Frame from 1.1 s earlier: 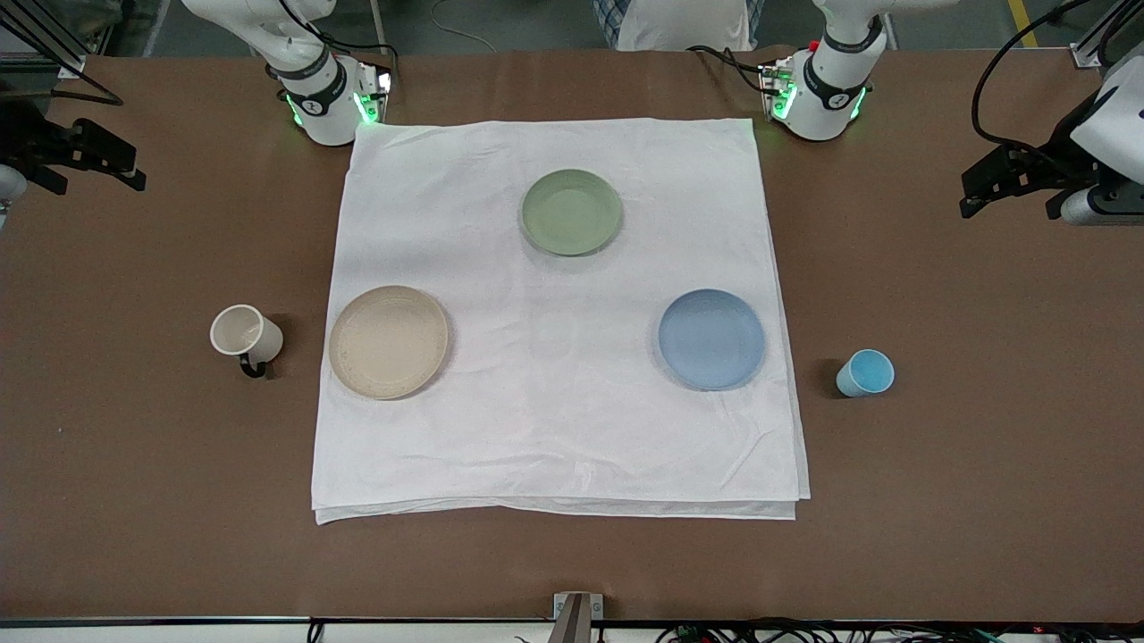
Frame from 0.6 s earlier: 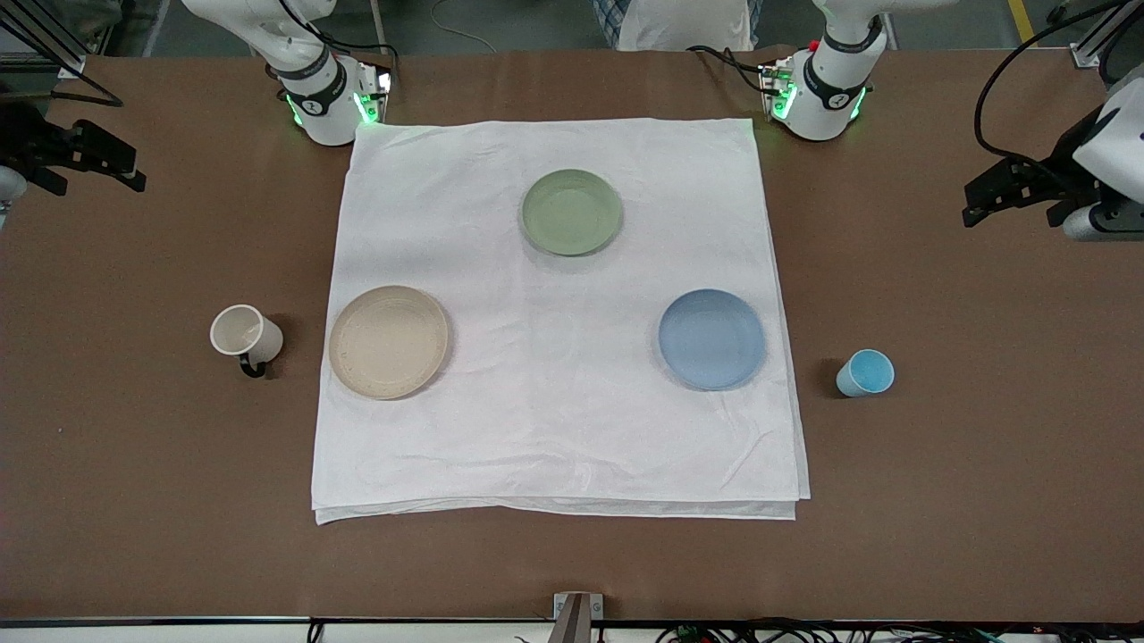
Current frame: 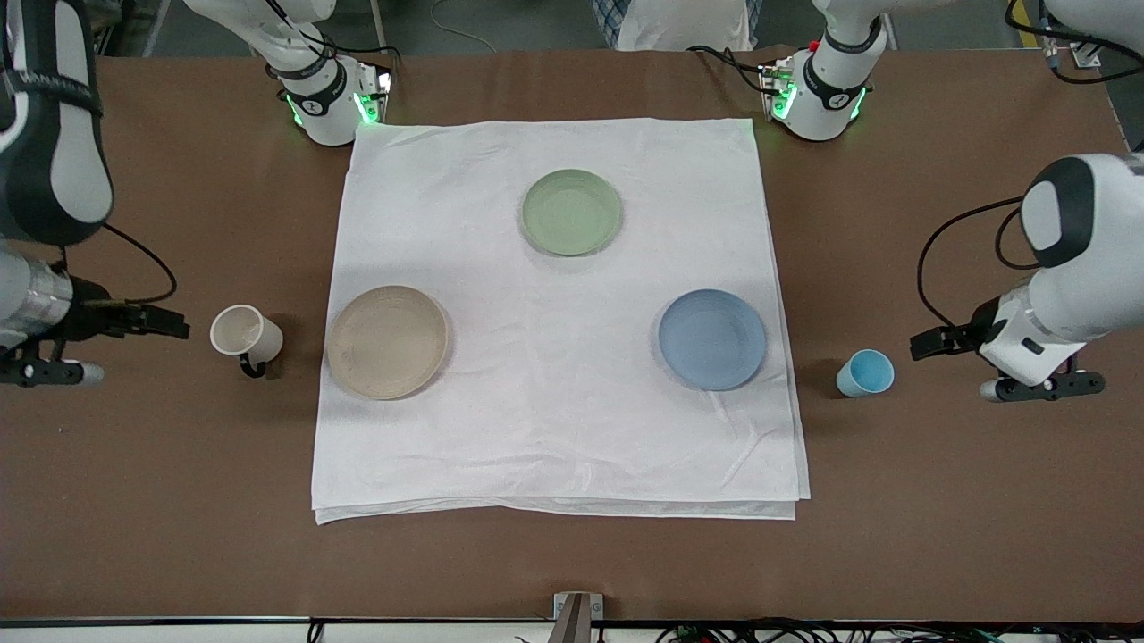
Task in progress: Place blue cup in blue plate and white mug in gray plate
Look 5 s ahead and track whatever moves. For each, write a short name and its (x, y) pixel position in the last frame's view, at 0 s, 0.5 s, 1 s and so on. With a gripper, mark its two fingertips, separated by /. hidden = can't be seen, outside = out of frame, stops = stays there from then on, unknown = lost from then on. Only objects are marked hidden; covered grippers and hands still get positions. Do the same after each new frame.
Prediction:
white mug with black handle: (247, 336) (247, 336) (249, 333) (254, 329) (320, 313) (369, 308) (383, 313) stops
blue cup: (865, 373) (865, 373) (852, 368) (830, 359) (753, 335) (714, 328) (708, 334) stops
robot's left gripper: (913, 356)/(970, 350) (872, 370)/(913, 364) (866, 367)/(883, 365) (847, 362)/(849, 361) (757, 330)/(758, 330) (719, 323)/(722, 323) (716, 350)/(752, 339) (861, 337)/(923, 321) (945, 257)/(1021, 251) (939, 205)/(1015, 205) (939, 203)/(1016, 204)
robot's right gripper: (128, 334)/(187, 334) (200, 367)/(249, 367) (225, 363)/(264, 361) (246, 360)/(256, 360) (312, 342)/(322, 343) (372, 336)/(381, 337) (355, 340)/(389, 346) (223, 346)/(276, 346) (127, 313)/(190, 310) (80, 291)/(148, 290) (85, 277)/(153, 276)

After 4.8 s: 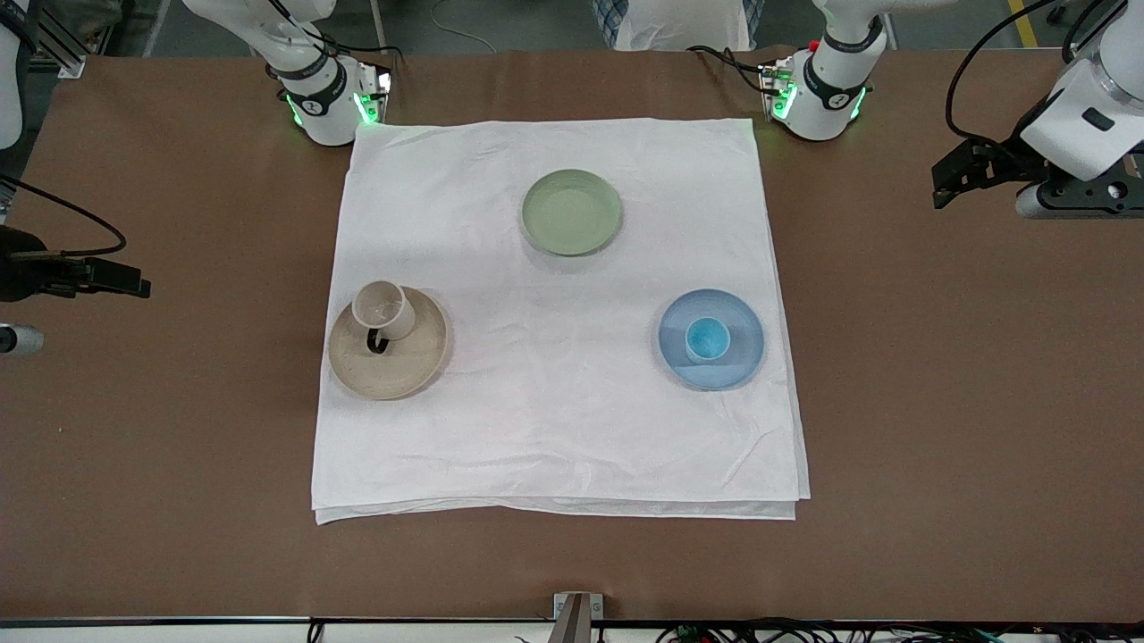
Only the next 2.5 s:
robot's right gripper: (79, 290)/(146, 289) (78, 264)/(147, 262) (84, 223)/(153, 220) (70, 195)/(142, 191) (73, 195)/(145, 191) (74, 186)/(147, 181)

